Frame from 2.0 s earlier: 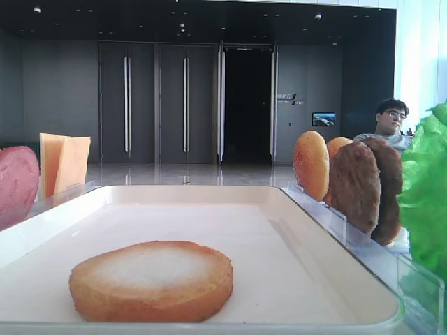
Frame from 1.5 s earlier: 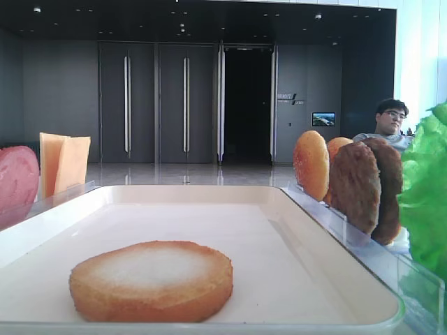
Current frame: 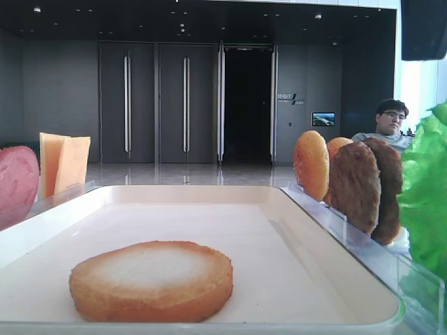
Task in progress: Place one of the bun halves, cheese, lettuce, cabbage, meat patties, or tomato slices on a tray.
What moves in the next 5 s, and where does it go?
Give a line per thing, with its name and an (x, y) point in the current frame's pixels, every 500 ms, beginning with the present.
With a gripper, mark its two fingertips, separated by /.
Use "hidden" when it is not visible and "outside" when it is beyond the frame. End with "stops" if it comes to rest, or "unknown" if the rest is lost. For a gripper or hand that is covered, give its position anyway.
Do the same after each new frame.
green lettuce leaf: (441, 199) (441, 199) (434, 191) (430, 186) (433, 185) (408, 126) (355, 64) (228, 32) (112, 9) (47, 65) (37, 106)
black robot gripper: (423, 59)/(446, 59) (429, 88)/(446, 88) (441, 105)/(446, 105) (446, 115)/(446, 115) outside outside outside outside outside (70, 0)/(80, 0) (91, 16)/(104, 34)

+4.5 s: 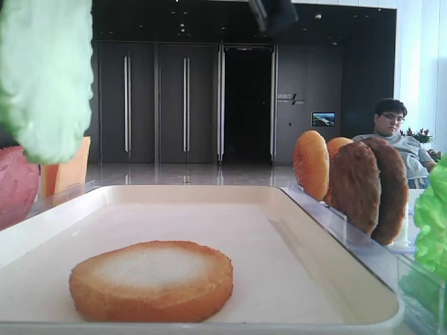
green lettuce leaf: (46, 70) (37, 107) (70, 133) (63, 147) (53, 164) (35, 196) (80, 214) (97, 221) (107, 226) (115, 233) (130, 239)
toasted bottom bun half: (152, 282) (152, 282) (152, 282) (152, 282) (152, 282) (152, 282) (152, 282) (152, 282) (152, 282) (152, 282) (163, 282)
black robot gripper: (70, 0)/(80, 0) (92, 17)/(104, 36) (129, 52)/(141, 70) (120, 56)/(132, 75) (102, 57)/(114, 78) (86, 92)/(98, 113) (129, 122)/(142, 141) (148, 132)/(161, 152) (159, 139)/(173, 161) (169, 152)/(183, 173) (188, 162)/(202, 183)

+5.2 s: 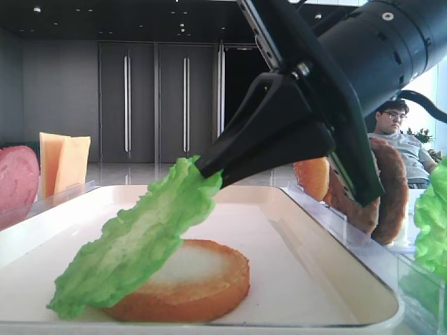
green lettuce leaf: (138, 241) (138, 243) (148, 258) (152, 268) stops
black robot gripper: (198, 165)/(212, 186) (197, 166)/(213, 192) (176, 136)/(241, 220) (186, 116)/(264, 208) (226, 78)/(307, 152) (274, 73)/(358, 117) outside outside outside outside outside

